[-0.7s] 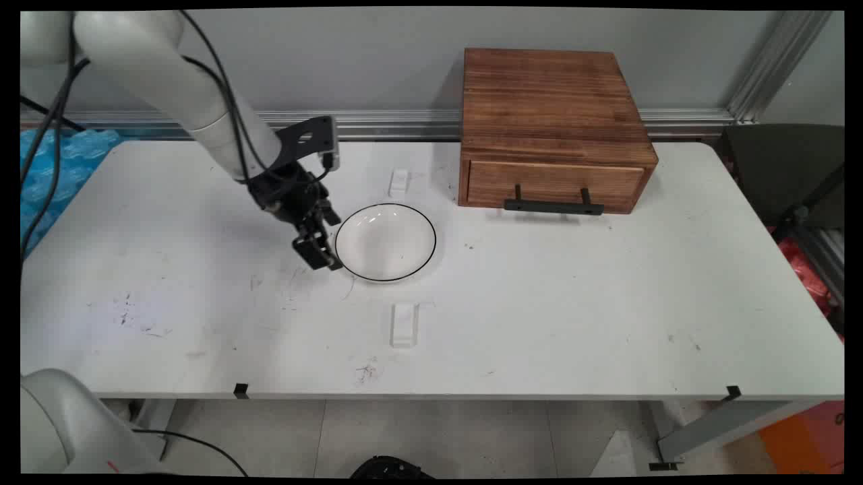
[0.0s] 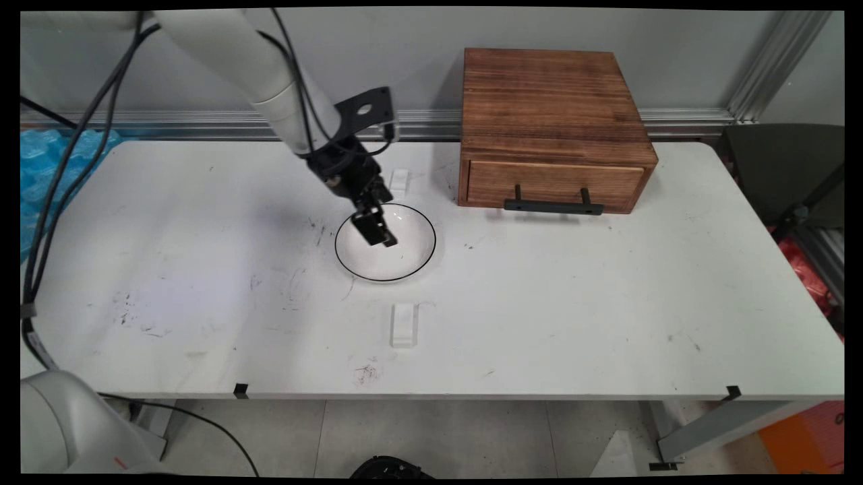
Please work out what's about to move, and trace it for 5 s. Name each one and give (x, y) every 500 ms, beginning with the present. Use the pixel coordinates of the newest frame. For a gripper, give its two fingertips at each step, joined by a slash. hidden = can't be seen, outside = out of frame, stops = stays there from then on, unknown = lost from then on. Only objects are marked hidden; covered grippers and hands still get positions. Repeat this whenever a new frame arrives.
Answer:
black robot gripper: (392, 243)/(388, 198) (436, 235)/(431, 191) (480, 227)/(473, 184) (520, 224)/(512, 180) (545, 228)/(537, 185) (556, 234)/(548, 191) (556, 241)/(547, 197) (555, 248)/(547, 203) (557, 255)/(548, 208) (555, 267)/(547, 219) (558, 284)/(550, 235)

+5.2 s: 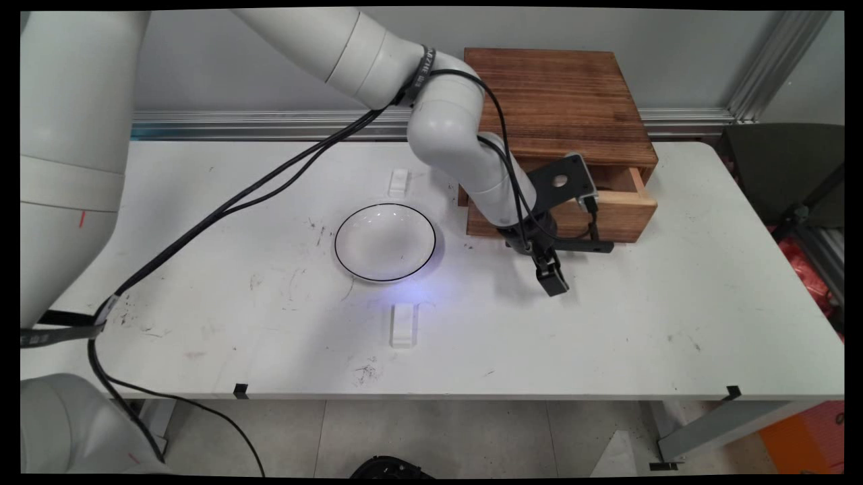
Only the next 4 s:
wooden drawer with black handle: (560, 203) (561, 208) (562, 214) (564, 220) (566, 227) (568, 234) (570, 240) (572, 248) (574, 254)
metal fork: hidden hidden (545, 168) (546, 177) (547, 187) (548, 197) (550, 206) (552, 217) (554, 225)
white cutlery rest: hidden hidden hidden hidden (569, 187) (570, 194) (572, 204) (575, 214) (577, 222)
black robot gripper: (560, 291)/(552, 241) (564, 302)/(555, 252) (568, 314)/(559, 263) (570, 329)/(561, 277) (571, 346)/(562, 291) (573, 362)/(563, 305) (575, 378)/(565, 319) (577, 397)/(566, 337) (578, 413)/(567, 351)

